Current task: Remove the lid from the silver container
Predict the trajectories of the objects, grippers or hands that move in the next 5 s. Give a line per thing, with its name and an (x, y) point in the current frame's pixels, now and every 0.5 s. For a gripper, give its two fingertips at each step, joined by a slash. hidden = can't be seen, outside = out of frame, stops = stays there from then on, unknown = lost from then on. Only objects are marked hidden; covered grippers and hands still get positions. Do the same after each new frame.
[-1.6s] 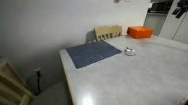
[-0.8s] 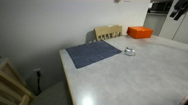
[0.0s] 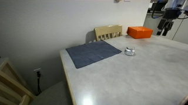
gripper: (164, 36)/(159, 35) (154, 43)/(149, 44) (150, 46)/(144, 48) (149, 51)/(144, 54) (143, 53)/(139, 58) (134, 47)/(131, 52) (126, 40)/(122, 44) (126, 41)/(120, 45) (126, 39)/(119, 41) (132, 41)/(123, 41) (133, 42)/(124, 41)

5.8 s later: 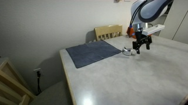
gripper: (148, 50)/(139, 54) (142, 51)/(135, 56) (134, 47)/(127, 51) (127, 43)/(120, 44) (131, 41)/(122, 41) (131, 44)/(121, 44) (138, 44)/(127, 44) (139, 46)/(128, 46) (138, 47)/(128, 47) stops

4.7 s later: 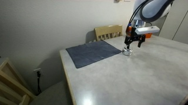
gripper: (138, 47)/(128, 49) (137, 47)/(127, 49) (137, 47)/(126, 49) (137, 44)/(127, 47) (136, 46)/(127, 48) (135, 49)/(128, 52) (134, 49)/(126, 53) (132, 48)/(125, 52) (132, 47)/(125, 51) (131, 47)/(124, 50) (131, 46)/(123, 49)

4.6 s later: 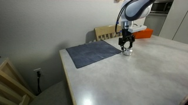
clear lid with silver rim: (128, 49) (128, 49) (128, 49) (128, 49) (129, 49) (129, 49) (128, 46) (128, 44) (130, 41) (129, 39) (136, 34)
gripper: (131, 47)/(123, 50) (131, 47)/(124, 49) (133, 48)/(125, 50) (133, 47)/(125, 49) (133, 48)/(126, 49) (132, 48)/(126, 49) (131, 48)/(124, 49) (131, 43)/(124, 45) (134, 40)/(126, 41) (133, 40)/(125, 41) (134, 27)/(126, 25)

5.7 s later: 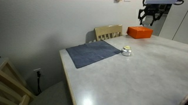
clear lid with silver rim: (146, 24) (157, 26) (165, 23) (164, 22) (159, 27) (156, 34) (154, 39) (148, 41) (142, 39) (138, 37) (136, 37)
gripper: (150, 25)/(141, 24) (162, 25)/(151, 27) (176, 20)/(164, 24) (167, 22)/(156, 24) (164, 26)/(153, 27) (161, 34)/(151, 34) (159, 41)/(149, 41) (152, 41)/(143, 42) (147, 41)/(139, 41) (142, 38)/(134, 38) (140, 38)/(133, 38)

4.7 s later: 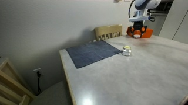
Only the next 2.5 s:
clear lid with silver rim: (137, 36) (135, 37) (133, 39) (132, 43) (131, 44) (130, 45)
gripper: (141, 38)/(133, 37) (140, 38)/(133, 38) (136, 40)/(130, 39) (136, 46)/(129, 45) (135, 46)/(128, 46) (135, 46)/(126, 45)

